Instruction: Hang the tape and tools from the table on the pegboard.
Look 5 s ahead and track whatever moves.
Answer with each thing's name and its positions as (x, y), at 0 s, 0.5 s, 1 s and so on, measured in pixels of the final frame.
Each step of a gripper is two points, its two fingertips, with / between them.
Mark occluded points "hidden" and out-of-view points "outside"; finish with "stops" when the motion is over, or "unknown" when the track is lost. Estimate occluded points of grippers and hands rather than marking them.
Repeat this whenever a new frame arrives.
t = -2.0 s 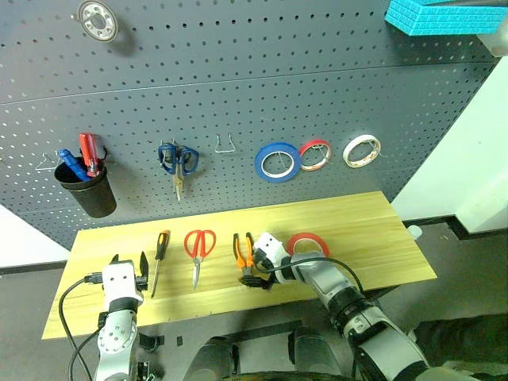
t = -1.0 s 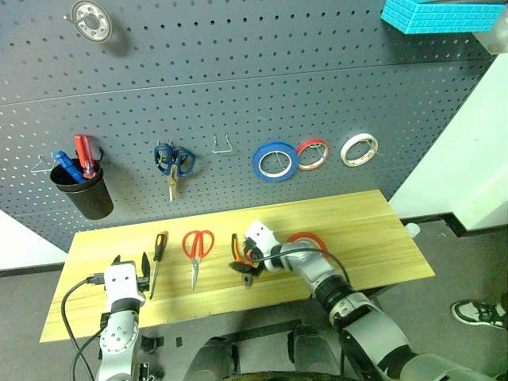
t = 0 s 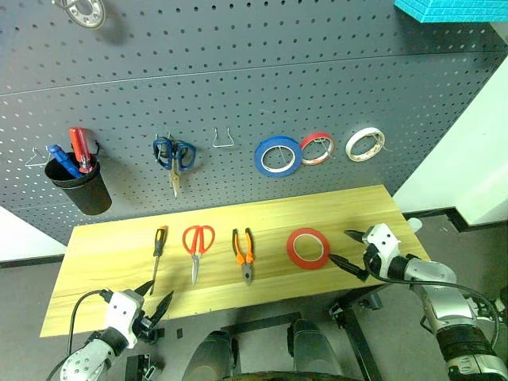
large red tape roll: (308, 248) (307, 248) (307, 248) (307, 247) (316, 228) (330, 196) (333, 161) (319, 162) (314, 155) (307, 155) (301, 154)
orange and black pliers: (244, 255) (243, 254) (243, 254) (243, 254) (242, 254) (242, 255) (241, 255) (241, 256) (240, 256) (236, 256) (233, 256)
red-handled scissors: (198, 250) (196, 249) (196, 249) (196, 249) (196, 250) (195, 251) (194, 252) (194, 252) (194, 252) (188, 254) (185, 254)
black and orange screwdriver: (158, 256) (156, 255) (156, 255) (156, 255) (156, 255) (156, 256) (155, 257) (155, 257) (154, 258) (147, 260) (144, 263)
left gripper: (153, 280)/(173, 291) (172, 276)/(197, 298) (226, 258)/(241, 290) (223, 262)/(237, 294) (218, 254)/(234, 286) (210, 245)/(229, 274) (205, 239)/(225, 267) (197, 248)/(219, 275) (178, 255)/(200, 277) (149, 257)/(172, 277) (143, 269)/(164, 292)
right gripper: (344, 231)/(328, 256) (336, 244)/(325, 271) (302, 244)/(294, 272) (307, 247)/(300, 274) (316, 235)/(311, 252) (326, 209)/(324, 221) (327, 177)/(327, 188) (315, 185)/(313, 203) (296, 220)/(292, 247) (258, 245)/(247, 266) (236, 245)/(226, 266)

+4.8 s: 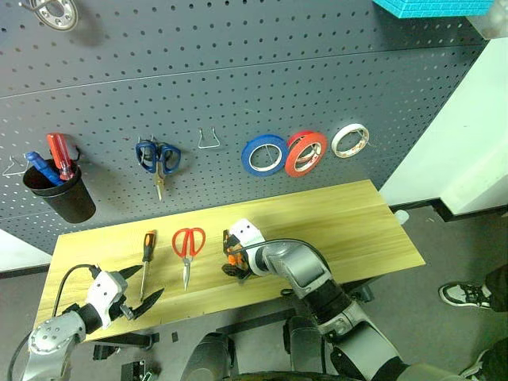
large red tape roll: (306, 155) (294, 152) stops
orange and black pliers: (235, 256) (229, 256) (228, 256) (227, 255) (227, 252) stops
black and orange screwdriver: (147, 260) (139, 266) stops
left gripper: (143, 266)/(164, 288) (143, 273)/(163, 298) (143, 274)/(163, 298) (144, 273)/(164, 298) (144, 274)/(165, 298) (146, 271)/(167, 294) stops
right gripper: (233, 244)/(222, 268) (240, 248)/(233, 264) (228, 244)/(218, 264) (227, 248)/(218, 269) (234, 246)/(227, 263) (232, 244)/(223, 260) (236, 250)/(229, 266) (237, 249)/(232, 264) stops

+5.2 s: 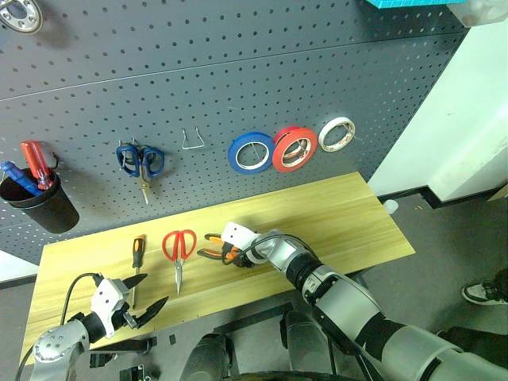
orange and black pliers: (226, 248) (217, 248) (262, 256) (271, 257) (271, 257) (269, 253) (264, 241) (258, 229) (195, 110) (179, 81) (186, 79)
left gripper: (148, 274)/(168, 297) (148, 272)/(169, 294) (150, 268)/(172, 291) (160, 271)/(180, 294) (178, 277)/(195, 306) (182, 274)/(198, 304) (164, 265)/(184, 291) (147, 256)/(170, 278) (149, 233)/(174, 252) (158, 200)/(189, 219) (151, 192)/(183, 210)
right gripper: (237, 249)/(233, 260) (229, 249)/(226, 257) (274, 257)/(271, 265) (280, 252)/(275, 269) (274, 252)/(269, 270) (273, 250)/(267, 268) (269, 240)/(264, 254) (264, 230)/(260, 240) (203, 118)/(184, 130) (186, 88)/(163, 98) (193, 85)/(169, 91)

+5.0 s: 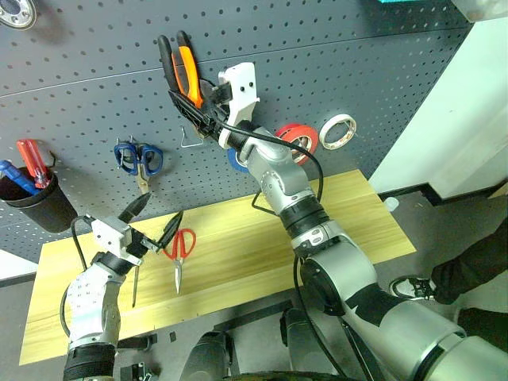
large red tape roll: (296, 146) (298, 144) (304, 141) (305, 140) (305, 140) (305, 140) (306, 140) (307, 140) (308, 140) (313, 142) (317, 143)
orange and black pliers: (186, 79) (171, 60) (183, 89) (198, 88) (194, 72) (187, 71) (187, 84) (191, 100) (195, 116) (204, 116) (210, 117)
red-handled scissors: (179, 255) (179, 253) (181, 248) (181, 247) (181, 247) (182, 246) (182, 246) (182, 246) (183, 246) (187, 245) (190, 244)
black and orange screwdriver: (137, 264) (138, 263) (140, 256) (140, 256) (140, 256) (140, 256) (140, 255) (141, 255) (141, 255) (146, 253) (149, 252)
left gripper: (151, 192)/(183, 210) (144, 201)/(178, 220) (123, 199)/(161, 214) (126, 205)/(164, 221) (129, 200)/(168, 217) (121, 199)/(161, 214) (117, 201)/(158, 216) (119, 210)/(157, 223) (120, 219)/(157, 231) (143, 234)/(179, 241) (164, 246)/(198, 251)
right gripper: (193, 85)/(169, 91) (177, 67)/(152, 74) (189, 94)/(166, 103) (205, 92)/(182, 101) (201, 77)/(176, 86) (196, 74)/(169, 85) (200, 74)/(170, 95) (205, 75)/(174, 108) (211, 77)/(179, 121) (273, 171)/(258, 212) (308, 228)/(305, 267)

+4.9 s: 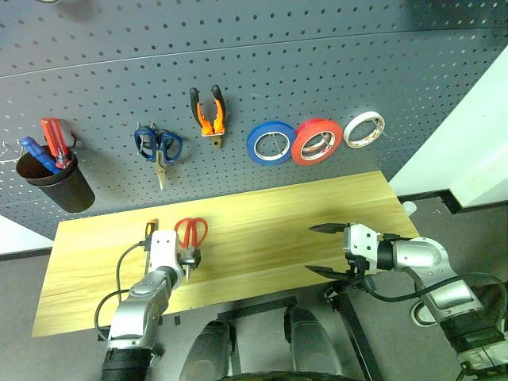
large red tape roll: (317, 143) (317, 144) (316, 145) (315, 145) (316, 146) (321, 150) (321, 152) (319, 153) (318, 154) (315, 155) (313, 154)
orange and black pliers: (210, 117) (210, 117) (210, 119) (211, 120) (212, 121) (220, 122) (222, 124) (221, 126) (220, 127) (217, 128) (215, 129)
red-handled scissors: (190, 244) (190, 244) (189, 245) (188, 244) (168, 238) (127, 196) (129, 181) (143, 175) (157, 168) stops
left gripper: (163, 246)/(198, 251) (169, 247)/(202, 250) (173, 247)/(199, 249) (183, 251)/(193, 252) (163, 252)/(170, 252) (131, 214)/(138, 216) (132, 199)/(140, 202) (141, 192)/(151, 195) (139, 194)/(160, 198) (126, 235)/(155, 239) (129, 244)/(154, 247)
right gripper: (309, 228)/(305, 266) (306, 231)/(305, 271) (306, 233)/(306, 272) (306, 235)/(306, 275) (300, 223)/(297, 263) (286, 200)/(282, 244) (283, 197)/(279, 242) (283, 200)/(279, 244) (283, 203)/(280, 248) (283, 212)/(281, 255) (285, 217)/(284, 259)

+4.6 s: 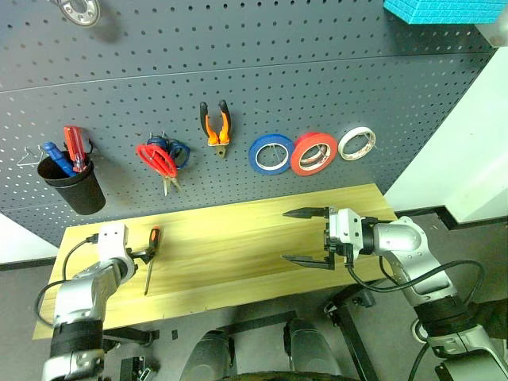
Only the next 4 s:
red-handled scissors: (160, 165) (156, 166) (152, 167) (148, 170) (161, 166) (161, 164) (159, 166) (156, 164) (162, 163)
black and orange screwdriver: (152, 256) (150, 257) (149, 258) (143, 272) (110, 233) (60, 167) (36, 118) (79, 166) (85, 164)
left gripper: (123, 243)/(154, 247) (130, 245)/(154, 248) (137, 247)/(154, 248) (139, 261)/(147, 262) (108, 226)/(115, 229) (57, 164)/(66, 167) (35, 116)/(44, 120) (17, 120)/(60, 127) (79, 205)/(112, 223)
right gripper: (283, 214)/(282, 256) (286, 217)/(285, 259) (289, 220)/(287, 262) (292, 219)/(291, 261) (286, 199)/(283, 244) (282, 185)/(280, 232) (283, 181)/(279, 227) (284, 181)/(279, 226) (317, 203)/(309, 241)

